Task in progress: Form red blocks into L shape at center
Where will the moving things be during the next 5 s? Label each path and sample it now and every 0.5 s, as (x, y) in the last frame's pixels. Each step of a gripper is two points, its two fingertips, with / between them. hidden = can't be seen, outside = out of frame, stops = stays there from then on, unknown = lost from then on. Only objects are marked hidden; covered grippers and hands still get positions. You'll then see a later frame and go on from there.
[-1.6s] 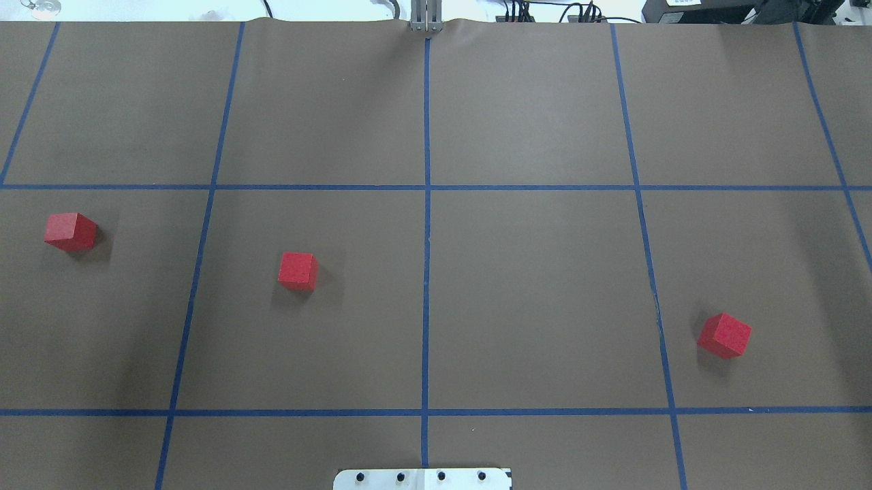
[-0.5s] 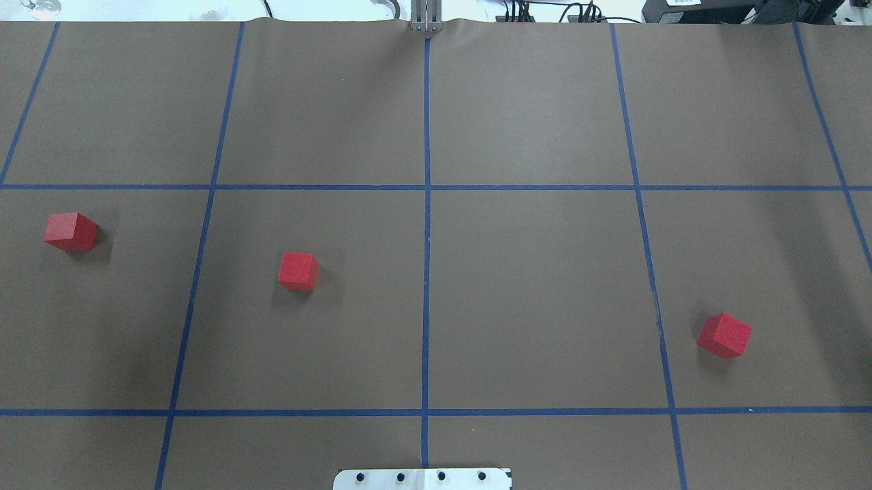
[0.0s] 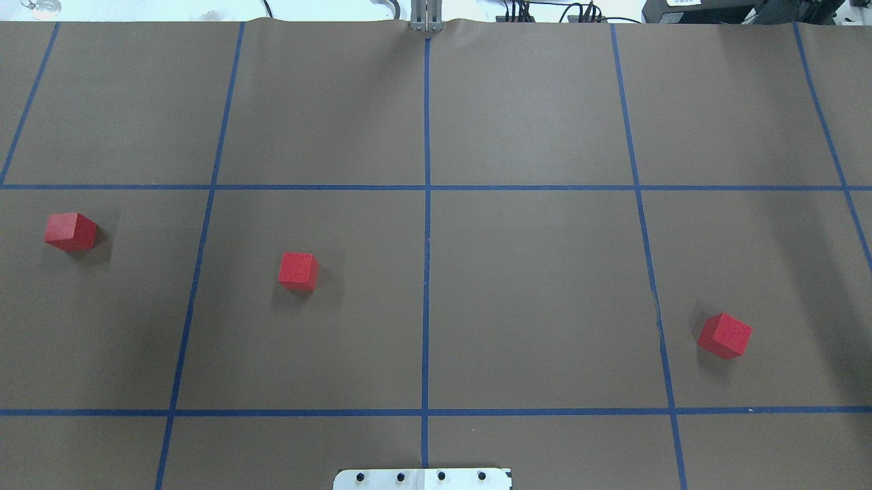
red cube: (725, 336) (725, 336) (725, 336) (725, 336) (725, 336) (725, 336) (725, 336) (705, 327) (662, 308) (620, 289) (548, 278)
robot's right gripper: outside outside (759, 236)/(815, 253) (713, 281)/(766, 304) (703, 300)/(755, 323) (712, 311)/(765, 334) (709, 317)/(760, 338) (709, 323)/(747, 340) (704, 320)/(736, 327) (633, 288)/(664, 287) (544, 275)/(575, 274)

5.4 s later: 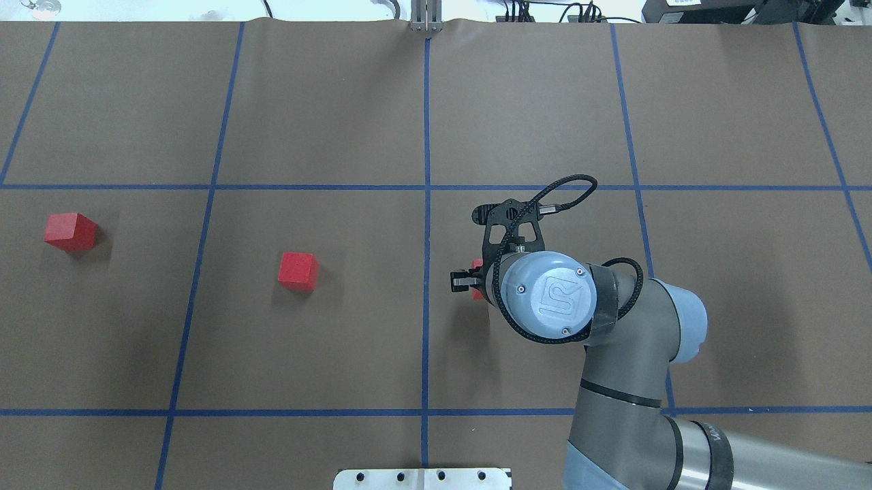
red cube: (490, 280) (466, 293) hidden hidden hidden hidden hidden hidden (425, 275) stops
robot's left gripper: outside outside outside outside outside outside outside outside outside (77, 148)/(122, 166) (206, 216)/(255, 226)
robot's right gripper: (480, 273)/(511, 271) (446, 287)/(477, 285) (417, 278)/(447, 278) (411, 270)/(441, 271) (409, 269)/(439, 270) (409, 269)/(439, 270) (409, 268)/(440, 269) (395, 263)/(447, 266) (431, 204)/(487, 212) (550, 121)/(608, 123) (721, 108)/(777, 99)

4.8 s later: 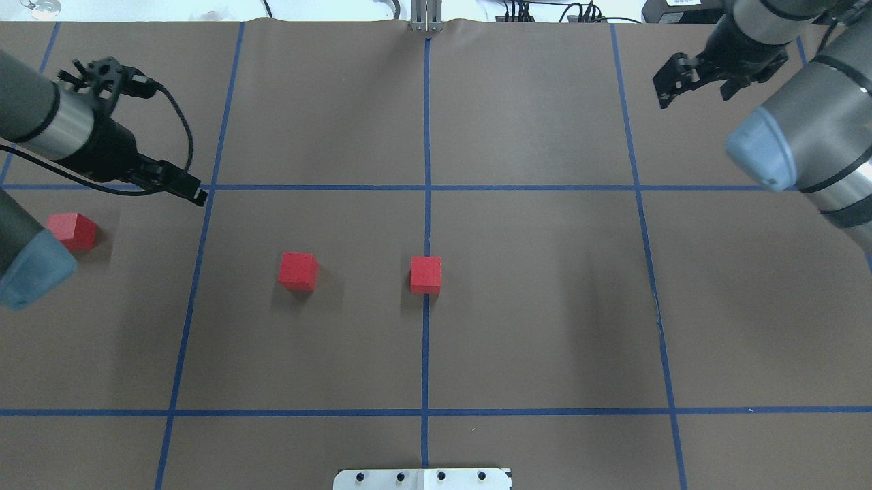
red cube: (298, 271) (298, 271) (298, 271) (298, 271) (302, 273) (317, 261) (375, 224) (409, 226) (425, 237) (426, 242) (427, 244)
robot's left gripper: (155, 185)/(201, 198) (242, 247)/(293, 253) (270, 257)/(320, 262) (272, 260)/(319, 265) (288, 269)/(319, 272) (303, 258)/(331, 261) (360, 218)/(388, 221) (402, 212)/(431, 214) (414, 233)/(443, 237) stops
robot's right gripper: (632, 106)/(691, 100) (794, 127)/(849, 115) (830, 138)/outside stops

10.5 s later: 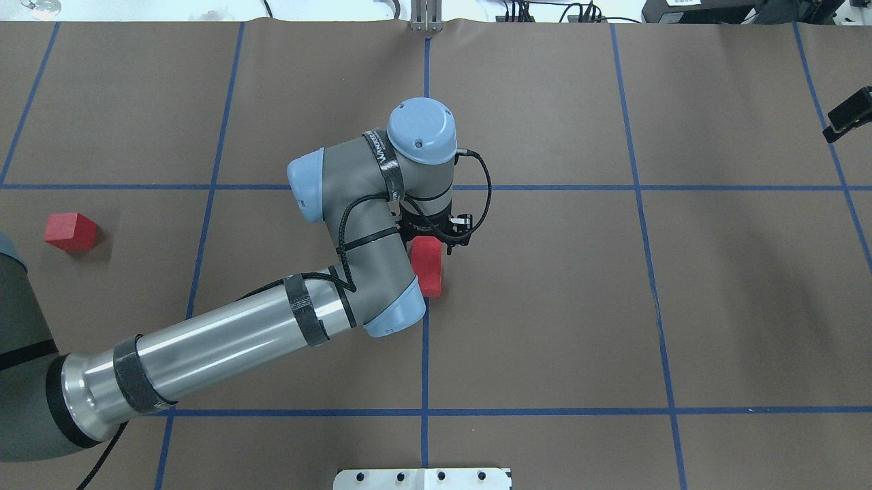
red cube: (71, 231) (71, 231) hidden (71, 231) (71, 231) (71, 231) (71, 231) (71, 232) (69, 232) (82, 217) (131, 195)
robot's left gripper: (408, 247)/(446, 249) (401, 240)/(452, 243) (289, 228)/(339, 239) (104, 197)/(156, 210) (45, 170)/(101, 178) (53, 187)/(104, 193) (35, 213)/(84, 218) (36, 224)/(81, 228) (41, 227)/(77, 230) (55, 219)/(84, 222) (119, 158)/(145, 166)
robot's right gripper: (829, 137)/outside (830, 138)/outside (830, 139)/outside (835, 145)/outside (841, 147)/outside (866, 150)/outside outside outside outside stops

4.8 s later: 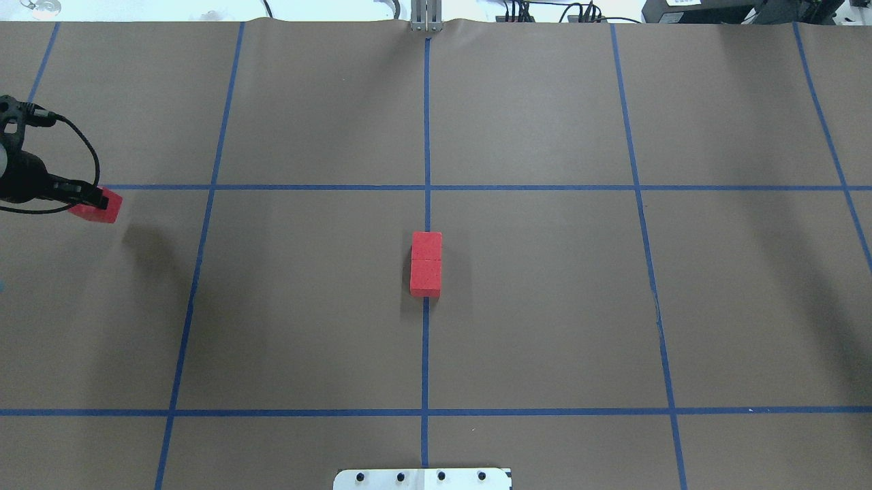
red cube: (95, 204) (167, 185) (239, 166) (287, 171) (317, 195) (354, 218) (383, 236) (387, 247) (393, 256) stops
robot's left gripper: (78, 196)/(106, 200) (181, 135)/(205, 147) (241, 134)/(263, 151) (285, 151)/(303, 175) (317, 185)/(331, 212) (355, 199)/(353, 230) (386, 215)/(381, 244) (391, 229)/(387, 257) (395, 235)/(391, 264) stops

